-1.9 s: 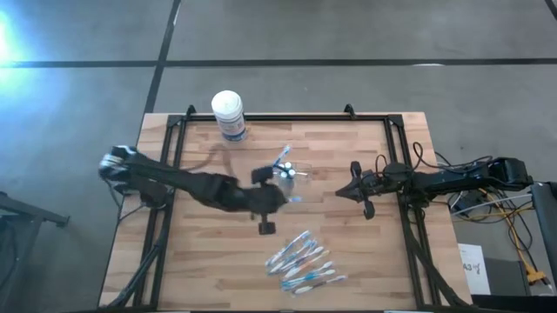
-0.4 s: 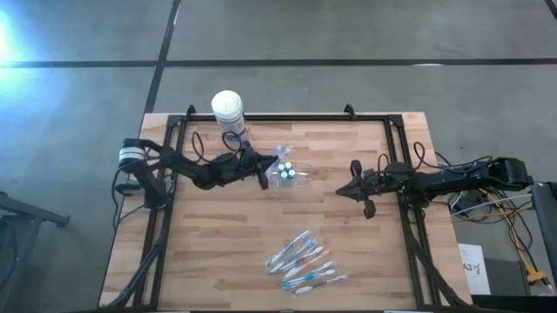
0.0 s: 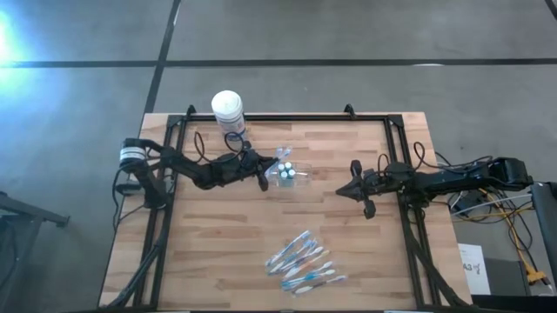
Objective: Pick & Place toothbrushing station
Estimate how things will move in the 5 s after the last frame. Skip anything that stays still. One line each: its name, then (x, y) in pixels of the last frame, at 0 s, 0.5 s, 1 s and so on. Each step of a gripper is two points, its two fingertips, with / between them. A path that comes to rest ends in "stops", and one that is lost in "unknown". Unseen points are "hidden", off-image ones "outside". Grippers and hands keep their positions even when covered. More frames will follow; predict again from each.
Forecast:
wrapped blue toothbrush: (288, 248) (288, 248) (288, 248) (288, 248) (288, 248) (288, 248) (288, 246) (285, 238) (286, 226) (292, 215) (299, 206)
robot's left gripper: (277, 158)/(277, 158) (276, 156)/(277, 157) (272, 151)/(276, 159) (273, 190)/(274, 199) (279, 223)/(280, 233) (290, 231)/(293, 244) (291, 232)/(293, 244) (292, 237)/(292, 238) (295, 220)/(295, 220) (302, 200)/(302, 200) (306, 197)/(306, 197)
robot's right gripper: (336, 192)/(336, 192) (336, 192)/(336, 192) (336, 193)/(335, 192) (336, 193)/(335, 192) (335, 193)/(335, 192) (335, 193)/(335, 193) (335, 194)/(335, 193) (335, 194)/(335, 193) (335, 194)/(335, 193) (341, 201)/(341, 200) (326, 206)/(323, 193)

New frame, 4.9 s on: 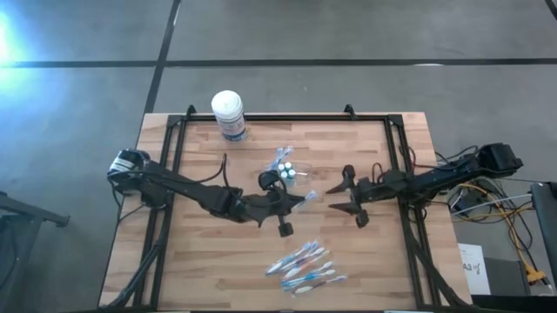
wrapped blue toothbrush: (298, 206) (309, 209) (309, 212) (309, 214) (308, 217) hidden (308, 217) stops
robot's left gripper: (305, 198)/(305, 198) (306, 197)/(306, 197) (299, 212)/(299, 212) (305, 213)/(309, 221) (300, 209)/(305, 221) (302, 215)/(302, 216) (303, 213)/(303, 214) (314, 212)/(314, 213) stops
robot's right gripper: (329, 205)/(326, 193) (308, 209)/(305, 194) (313, 204)/(311, 192) (334, 202)/(332, 191) (338, 200)/(335, 189) (338, 202)/(335, 191) (339, 203)/(336, 191) (338, 214)/(333, 197) (320, 218)/(316, 204) (320, 218)/(316, 208) (318, 215)/(316, 210)

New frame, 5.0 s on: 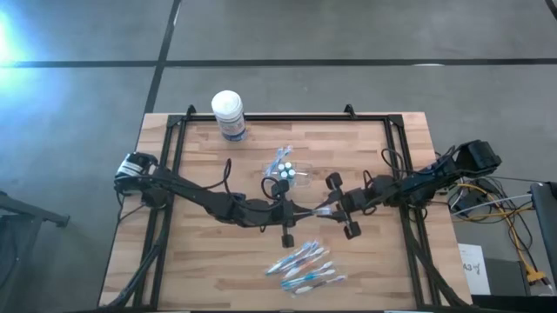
wrapped blue toothbrush: (306, 214) (307, 216) (303, 179) (300, 168) (299, 166) (301, 163) (302, 162) stops
robot's left gripper: (313, 210)/(313, 210) (308, 212)/(308, 217) (278, 218)/(279, 220) (269, 220)/(269, 221) (268, 222)/(268, 223) (268, 222)/(269, 223) (269, 231)/(269, 231) (283, 252)/(283, 253) (298, 247)/(299, 256) (299, 242)/(301, 253) (297, 245)/(297, 246)
robot's right gripper: (318, 215)/(316, 210) (316, 213)/(316, 212) (307, 178)/(307, 178) (298, 165)/(298, 165) (300, 160)/(300, 160) (303, 160)/(306, 154) (323, 182)/(323, 173) (343, 198)/(343, 198) (342, 199)/(342, 198) (342, 199)/(340, 192) (342, 200)/(340, 192)

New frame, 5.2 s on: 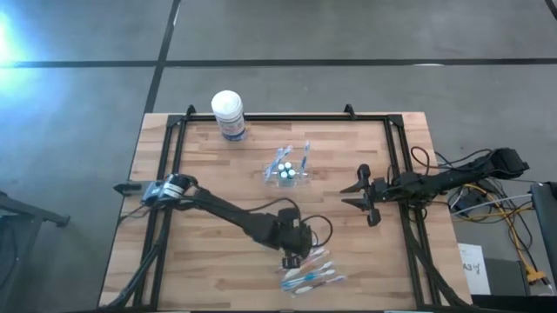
wrapped blue toothbrush: (292, 243) (304, 221) (314, 201) (316, 201) (318, 201) (319, 202) (321, 192) (312, 174) (304, 165) stops
robot's left gripper: (301, 239)/(301, 239) (313, 213)/(313, 213) (327, 194)/(327, 194) (327, 193)/(327, 193) (329, 197)/(329, 197) (327, 201)/(327, 204) (311, 205)/(312, 212) (291, 222)/(291, 224) (267, 238)/(267, 238) (261, 240)/(261, 240) (262, 237)/(262, 238)
robot's right gripper: (342, 200)/(340, 192) (343, 204)/(339, 188) (331, 211)/(327, 193) (321, 202)/(319, 187) (320, 199)/(320, 199) (320, 200)/(320, 200) (320, 195)/(320, 195) (317, 170)/(317, 170) (308, 163)/(308, 163) (302, 167)/(302, 166) (307, 167)/(308, 166)

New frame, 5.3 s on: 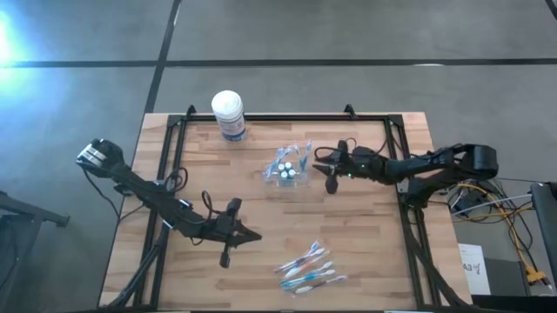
wrapped lilac toothbrush: (299, 260) (299, 260) (299, 260) (299, 260) (299, 260) (299, 260) (299, 259) (298, 255) (301, 248) (314, 237) (280, 172)
robot's left gripper: (262, 238)/(262, 238) (261, 238)/(261, 239) (262, 234)/(261, 235) (272, 239)/(272, 239) (291, 243)/(292, 250) (311, 246)/(313, 257) (307, 248)/(309, 258) (307, 251)/(307, 253) (308, 251)/(309, 254) (321, 238)/(321, 239) (289, 174)/(289, 175)
robot's right gripper: (312, 165)/(314, 161) (335, 178)/(335, 174) (352, 188)/(352, 187) (352, 201)/(351, 201) stops

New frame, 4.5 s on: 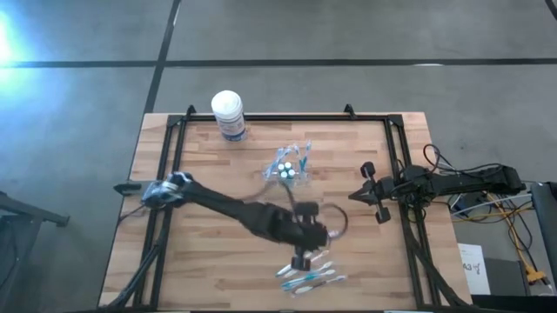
wrapped lilac toothbrush: (314, 237) (280, 172) (273, 164) (266, 156) (268, 161) stops
robot's left gripper: (321, 238)/(321, 239) (289, 174)/(289, 175) (268, 154)/(269, 155) (269, 152)/(270, 152) (270, 158)/(271, 159) (271, 161)/(274, 163) (265, 154)/(271, 160) (275, 193)/(276, 194) (307, 242)/(308, 246) (308, 246)/(311, 259) (305, 244)/(307, 254)

